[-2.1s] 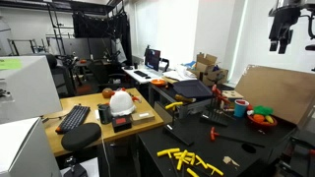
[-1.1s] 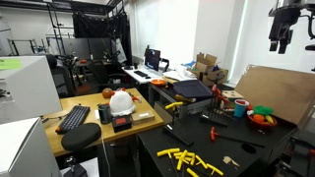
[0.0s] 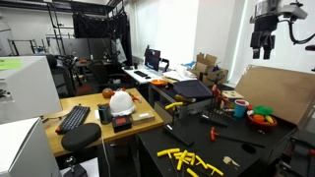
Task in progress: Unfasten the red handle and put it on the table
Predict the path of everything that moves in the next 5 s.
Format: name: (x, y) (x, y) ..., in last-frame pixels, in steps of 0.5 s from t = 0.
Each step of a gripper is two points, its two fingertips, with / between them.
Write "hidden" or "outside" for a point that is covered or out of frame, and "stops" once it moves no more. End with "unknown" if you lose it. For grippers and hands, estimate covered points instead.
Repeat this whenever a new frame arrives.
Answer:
gripper: (265, 59)/(256, 59) (236, 65)/(223, 63) (209, 71)/(195, 68) (199, 74)/(185, 71) (201, 77)/(188, 74) (205, 78)/(192, 75) (207, 80)/(193, 77) (210, 80)/(197, 77) (214, 79)/(201, 77) (216, 81)/(203, 79) (218, 84)/(205, 83)

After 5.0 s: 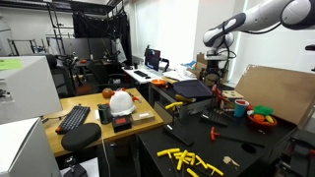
gripper: (218, 84)/(205, 83) (219, 87)/(206, 85) (219, 88)/(206, 86) (217, 85)/(204, 83) (219, 86)/(206, 85) (220, 87)/(207, 85) (221, 89)/(208, 87) (219, 90)/(210, 89) (215, 90)/(212, 90) (214, 90)/(210, 90) (212, 90)/(208, 90)

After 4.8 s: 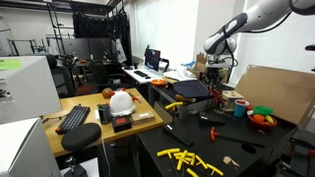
red T-handle hex key: (209, 101) (208, 101) (209, 101) (209, 100) (208, 99) (207, 95) (207, 91) (207, 95) (210, 100) (215, 107) (225, 117)
gripper: (212, 90)/(209, 90) (211, 90)/(208, 90) (212, 90)/(209, 90) (213, 89)/(209, 89) (212, 89)/(209, 88) (211, 86)/(208, 86) (210, 82)/(207, 82) (210, 87)/(207, 87) (213, 88)/(209, 88) (216, 91)/(212, 91) (220, 101)/(217, 102)

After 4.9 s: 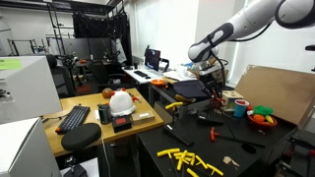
red T-handle hex key: (223, 117) (232, 120) (232, 121) (229, 124) (227, 127) (225, 129) (222, 132) (223, 133) (225, 133) (226, 132) (229, 133)
gripper: (219, 99)/(216, 101) (223, 105)/(220, 106) (221, 105)/(219, 107) (217, 109)/(214, 111) (217, 109)/(214, 112) (213, 112)/(210, 114) (206, 118)/(203, 120) (207, 118)/(204, 120) (210, 117)/(207, 118) (209, 117)/(206, 119) (212, 117)/(209, 119)

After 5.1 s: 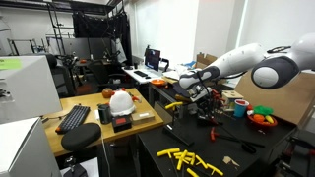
gripper: (213, 118)/(210, 119) (216, 119)/(213, 121) (216, 118)/(213, 120) (216, 118)/(213, 120) (217, 116)/(211, 121) (217, 113)/(207, 120) (207, 106)/(197, 111) (202, 96)/(192, 98) (200, 88)/(190, 89) (203, 79)/(193, 78) (207, 73)/(198, 72)

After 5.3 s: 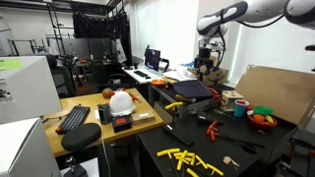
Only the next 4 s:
gripper: (208, 74)/(198, 74) (208, 81)/(199, 82) (212, 89)/(205, 90) (224, 97)/(216, 97) (245, 103)/(238, 104) (259, 103)/(258, 108) (252, 85)/(251, 89) (273, 74)/(272, 77) outside

